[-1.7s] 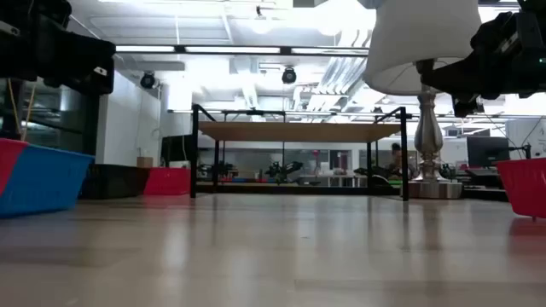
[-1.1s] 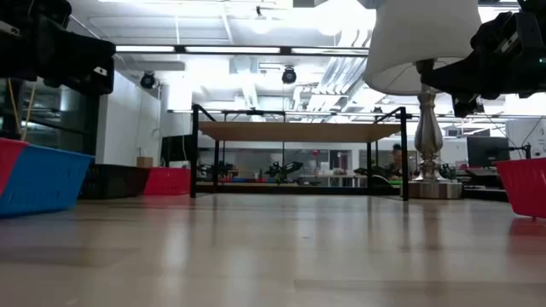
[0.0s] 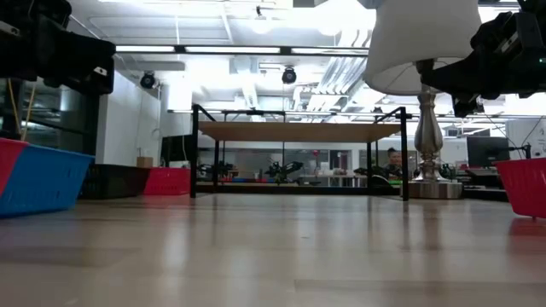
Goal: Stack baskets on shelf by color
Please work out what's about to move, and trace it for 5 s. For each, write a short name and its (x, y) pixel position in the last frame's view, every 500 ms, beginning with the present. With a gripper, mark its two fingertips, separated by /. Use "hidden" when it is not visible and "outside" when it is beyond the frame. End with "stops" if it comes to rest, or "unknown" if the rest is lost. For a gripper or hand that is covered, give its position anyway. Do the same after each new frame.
robot's left gripper: (113, 49)/(113, 49) (113, 49)/(113, 49) (113, 49)/(113, 49) (113, 49)/(113, 49) (113, 49)/(113, 49) (113, 49)/(113, 49) (113, 49)/(113, 49) (113, 49)/(113, 49) (113, 49)/(113, 49) (119, 43)/(118, 43) (146, 62)/(140, 56)

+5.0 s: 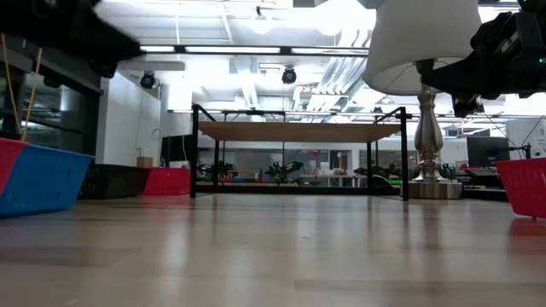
black plastic basket: (104, 181) (104, 181) (104, 181) (104, 181) (104, 181) (104, 181) (93, 142) (142, 73) (216, 48) (233, 80) (231, 92)
robot's left gripper: (146, 62)/(140, 56) (127, 114)/(121, 113) (99, 139)/(85, 145) (103, 156)/(86, 163) (97, 167)/(80, 174) (95, 181)/(80, 187) (75, 145)/(75, 145) (124, 56)/(124, 56) (227, 28)/(227, 28) (236, 87)/(236, 87) (235, 95)/(235, 95)

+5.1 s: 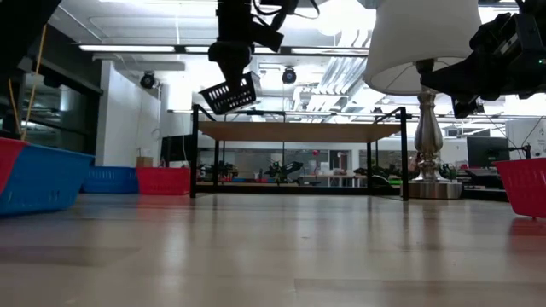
black plastic basket: (230, 93) (234, 101) (237, 107) (236, 107) (236, 107) (236, 107) (234, 105) (231, 103) stops
robot's left gripper: (234, 95)/(234, 95) (232, 96)/(231, 97) (233, 95)/(232, 99) (244, 71)/(244, 73) (284, 80)/(284, 81) (278, 95)/(278, 95) (279, 114)/(279, 114) (273, 109)/(273, 109) (260, 50)/(260, 50) (229, 65)/(229, 65) (219, 98)/(219, 98)

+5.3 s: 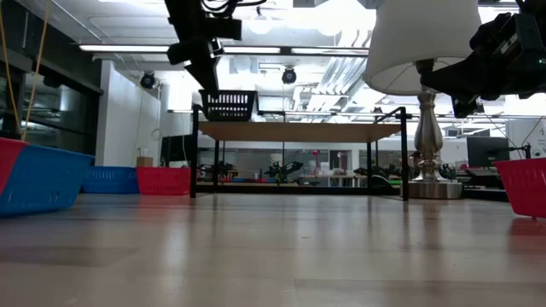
robot's left gripper: (216, 98)/(216, 98) (222, 88)/(222, 88) (277, 67)/(277, 67) (279, 94)/(279, 94) (266, 102)/(266, 102) (262, 105)/(262, 105) (258, 106)/(258, 106) (257, 93)/(257, 93) (274, 7)/(274, 7) outside (169, 5)/(169, 5)

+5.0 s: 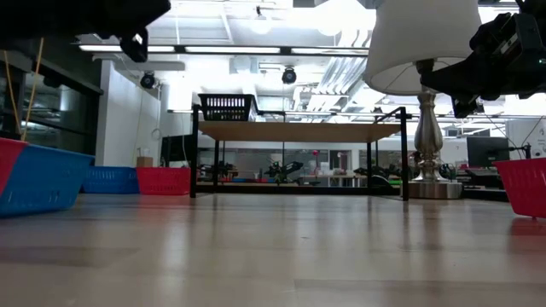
robot's left gripper: (169, 5)/(169, 5) outside outside outside outside outside outside outside outside outside outside
robot's right gripper: (421, 80)/(421, 81) (421, 54)/(421, 54) outside outside (509, 60)/(497, 73) outside outside outside outside outside outside

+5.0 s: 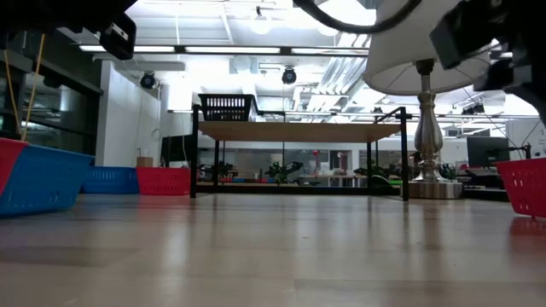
black plastic basket: hidden hidden (389, 90) (389, 109) (406, 115) (380, 82) (334, 46) (313, 31) (286, 30) (246, 24) (247, 31)
robot's left gripper: outside (145, 1)/(145, 1) (144, 10)/(144, 10) (144, 22)/(144, 22) (140, 36)/(140, 36) (142, 27)/(142, 27) (142, 27)/(142, 27) (142, 28)/(142, 27) (142, 29)/(142, 29) stops
robot's right gripper: outside (376, 43)/(376, 43) (307, 34)/(307, 34) (311, 42)/(311, 42) (350, 80)/(350, 80) (354, 47)/(354, 47) (337, 35)/(337, 35) (325, 10)/(325, 10) (310, 12)/(310, 12) outside (244, 12)/(244, 12)

